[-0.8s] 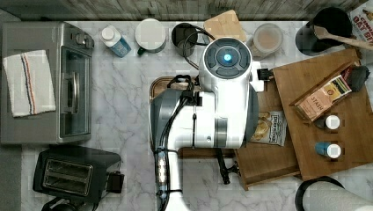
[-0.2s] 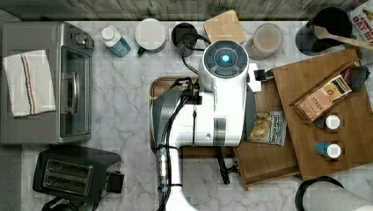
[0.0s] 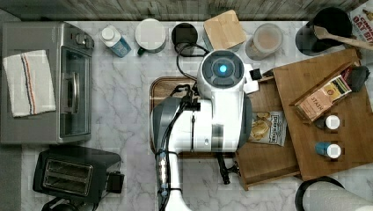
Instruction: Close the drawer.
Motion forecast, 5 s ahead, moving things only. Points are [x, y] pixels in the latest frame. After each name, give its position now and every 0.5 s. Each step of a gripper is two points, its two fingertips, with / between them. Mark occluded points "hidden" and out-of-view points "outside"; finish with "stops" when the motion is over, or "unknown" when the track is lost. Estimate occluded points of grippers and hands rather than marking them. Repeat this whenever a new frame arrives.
wooden drawer with black handle: [261, 131] [261, 131] [261, 131] [261, 131] [261, 131] [262, 130] [266, 129] [273, 127] [295, 121] [306, 117] [307, 117]
bag of potato chips: [261, 127] [261, 127] [261, 127] [261, 127] [261, 127] [263, 127] [268, 125] [275, 123] hidden hidden hidden
gripper: [216, 102]/[211, 99] [202, 115]/[197, 114] [200, 126]/[195, 127] [200, 134]/[195, 135] [199, 139]/[195, 140] [210, 142]/[206, 144] [219, 143]/[215, 145] [225, 139]/[222, 141] [249, 131]/[245, 133] [268, 126]/[264, 128] [267, 125]/[262, 127]

